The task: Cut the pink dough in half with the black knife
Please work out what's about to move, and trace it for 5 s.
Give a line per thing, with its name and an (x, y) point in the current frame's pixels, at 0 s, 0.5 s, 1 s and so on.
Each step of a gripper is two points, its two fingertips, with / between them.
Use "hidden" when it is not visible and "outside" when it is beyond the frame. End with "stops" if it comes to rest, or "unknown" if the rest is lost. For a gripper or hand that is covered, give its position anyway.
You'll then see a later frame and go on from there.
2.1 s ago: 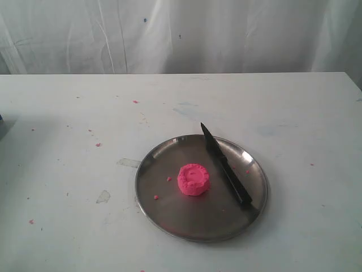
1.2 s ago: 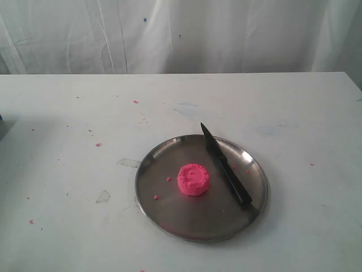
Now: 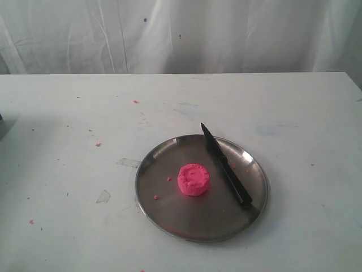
black knife: (225, 164) (225, 164) (225, 164) (225, 164) (225, 164) (225, 164) (225, 164) (225, 164) (225, 164) (227, 159) (235, 162)
right gripper: outside outside (267, 209)/(262, 198) (274, 221)/(268, 210) (268, 217)/(263, 206) (251, 195)/(247, 186) (244, 191)/(243, 183) (239, 190)/(242, 183) (234, 190)/(242, 183) (238, 184)/(245, 179) (249, 186)/(256, 180)

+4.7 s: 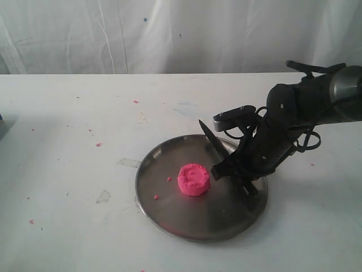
black knife: (227, 158) (240, 164) (244, 176) (247, 187) (247, 189) (245, 184) (242, 185) stops
right gripper: (240, 182)/(247, 177) (255, 189)/(263, 182) (258, 201)/(267, 195) (262, 214)/(270, 208) (261, 216)/(270, 210) (259, 212)/(267, 206) (253, 209)/(270, 202) (254, 212)/(270, 204) (256, 215)/(270, 207) (258, 217)/(270, 209) (259, 218)/(270, 211)

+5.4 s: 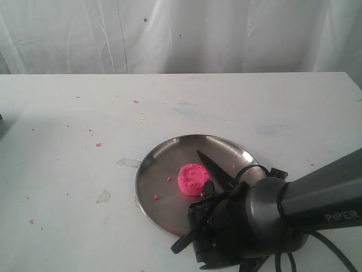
black knife: (235, 188) (231, 189) (234, 182) (240, 182) (244, 186) (248, 191) (249, 195) stops
right gripper: (258, 218)/(269, 211) (258, 217)/(268, 210) (260, 212)/(269, 205) (264, 217)/(271, 211) (268, 224)/(274, 214) (268, 239)/(272, 221) (267, 241)/(271, 223) (266, 234)/(272, 221) (265, 229)/(272, 220) (264, 228)/(271, 219) (268, 222)/(274, 211)

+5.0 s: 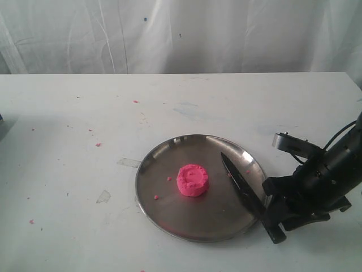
black knife: (249, 196) (246, 197) (245, 184) (246, 162) (255, 117) (283, 84) (264, 81) (250, 91) (232, 137) (219, 167) (214, 173)
left gripper: outside outside outside outside outside outside outside outside (125, 183)/(124, 177) (153, 187)/(152, 182) (168, 159)/(167, 154)
right gripper: (268, 222)/(274, 211) (259, 231)/(266, 219) (258, 219)/(265, 208) (260, 199)/(266, 188) (268, 169)/(271, 155) (283, 154)/(289, 138) (266, 139)/(272, 130) (258, 149)/(264, 139) (255, 192)/(260, 180) (249, 212)/(256, 199) (246, 214)/(253, 201)

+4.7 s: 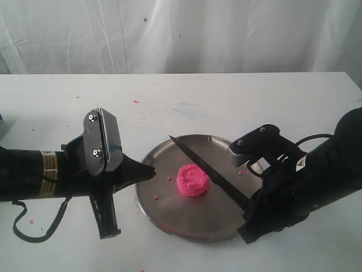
black knife: (215, 176) (214, 171) (214, 178) (214, 178) (214, 175) (213, 172) (213, 171) (213, 177) (213, 180) (211, 181) (210, 183)
left gripper: (154, 174)/(154, 169) (176, 148)/(175, 144) (183, 138)/(183, 134) (188, 128)/(187, 123) (190, 142)/(189, 138) (184, 141)/(183, 137) (184, 141)/(183, 137) (184, 149)/(183, 145) (184, 152)/(183, 148) stops
right gripper: (247, 216)/(254, 203) (245, 212)/(253, 199) (246, 216)/(253, 203) (245, 216)/(253, 203) (244, 207)/(251, 194) (243, 203)/(250, 191) (243, 202)/(250, 189) (243, 205)/(249, 194) (242, 207)/(249, 196) (240, 209)/(247, 198) (239, 211)/(245, 200)

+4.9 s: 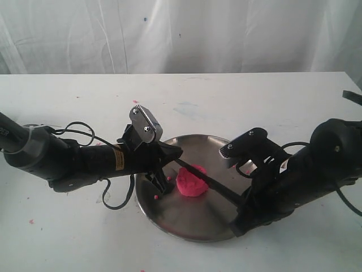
right gripper: (239, 211)/(245, 199) (238, 212)/(245, 200) (237, 213)/(243, 202) (236, 213)/(242, 201) (235, 212)/(241, 201) (235, 212)/(241, 201) (235, 211)/(241, 201) (234, 212)/(240, 201) (233, 213)/(239, 202) (231, 212)/(238, 201) (230, 211)/(236, 201)

